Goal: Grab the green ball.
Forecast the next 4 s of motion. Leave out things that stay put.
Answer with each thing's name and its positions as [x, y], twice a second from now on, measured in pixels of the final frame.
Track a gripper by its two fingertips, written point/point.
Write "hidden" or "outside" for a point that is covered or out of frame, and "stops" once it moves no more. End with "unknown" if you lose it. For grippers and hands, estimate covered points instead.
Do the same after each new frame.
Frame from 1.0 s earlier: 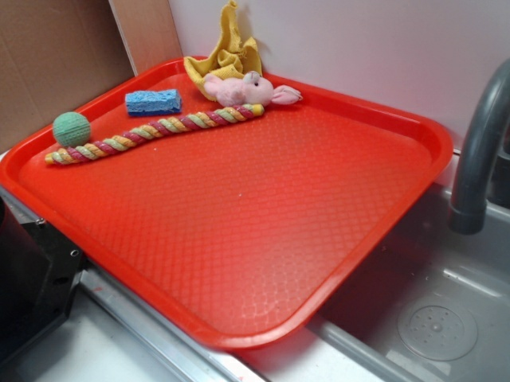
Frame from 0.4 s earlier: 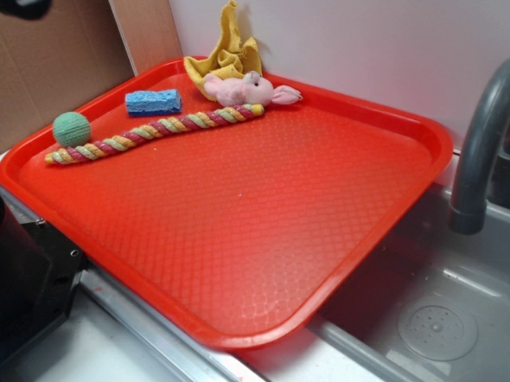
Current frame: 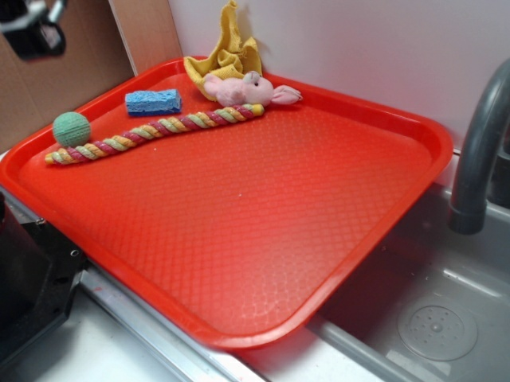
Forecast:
green ball: [72, 130] [72, 130] [72, 130] [72, 130] [74, 130] [76, 130] [78, 131] [72, 128] [54, 115]
robot's right gripper: outside/[52, 60] outside/[50, 90] outside/[51, 89] [31, 128]/[87, 108] [29, 138]/[84, 121] [33, 146]/[86, 131] [49, 147]/[102, 136] [66, 151]/[99, 144] [43, 89]/[69, 87]

